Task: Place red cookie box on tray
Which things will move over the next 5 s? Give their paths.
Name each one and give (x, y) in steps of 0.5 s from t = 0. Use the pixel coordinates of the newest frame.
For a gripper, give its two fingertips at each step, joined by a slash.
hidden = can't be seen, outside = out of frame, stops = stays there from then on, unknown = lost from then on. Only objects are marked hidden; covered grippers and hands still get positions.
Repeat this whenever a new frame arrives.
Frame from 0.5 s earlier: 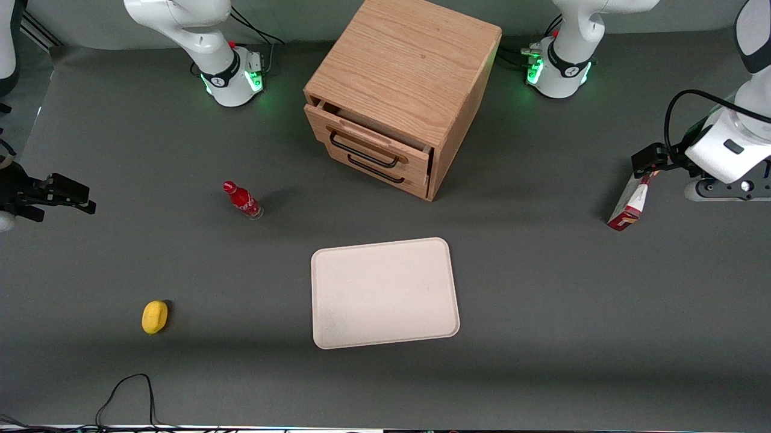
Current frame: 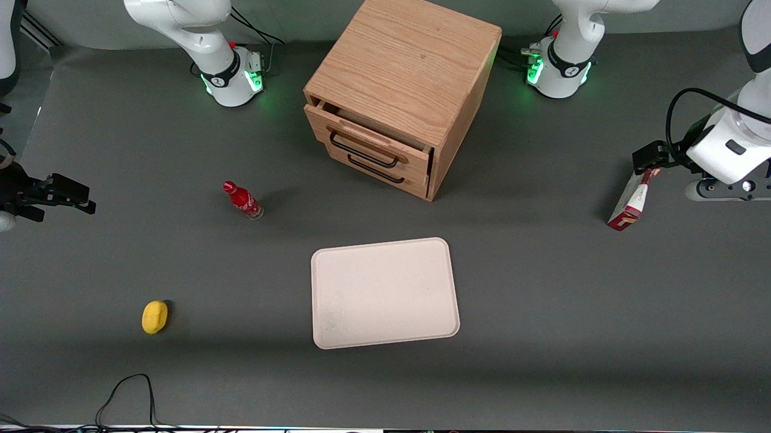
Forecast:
red cookie box: (636, 191) (636, 191) (636, 191) (636, 191) (636, 191) (636, 191) (636, 191) (636, 191) (651, 191) (672, 191) (683, 183)
right gripper: (636, 171)/(634, 156) (687, 143)/(690, 127) (739, 115)/(747, 97) (736, 111)/(746, 92) (673, 142)/(676, 127) (645, 160)/(648, 147) (637, 171)/(642, 158) (629, 182)/(635, 169) (644, 186)/(650, 172) (668, 187)/(673, 172) (679, 180)/(684, 164)

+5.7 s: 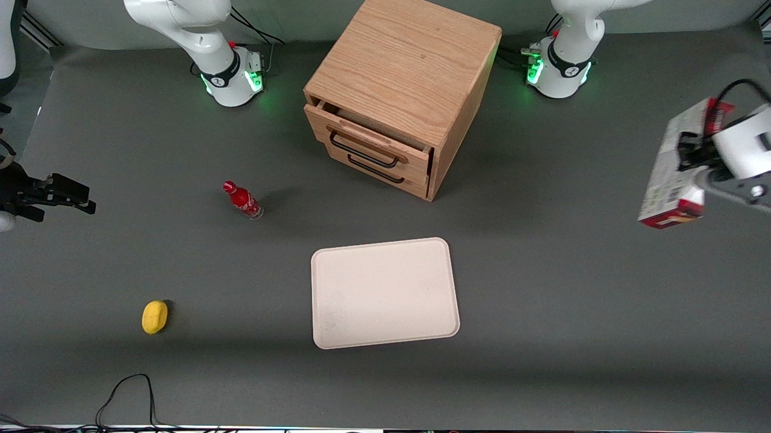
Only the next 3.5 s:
red cookie box: (684, 164) (552, 219) (478, 256) (442, 279) (439, 287) stops
right gripper: (678, 161)/(683, 144) (535, 214)/(550, 207) (458, 251)/(476, 248) (425, 278)/(443, 274) (424, 284)/(443, 281) (423, 286)/(444, 282) (436, 276)/(458, 270) (446, 268)/(469, 260)

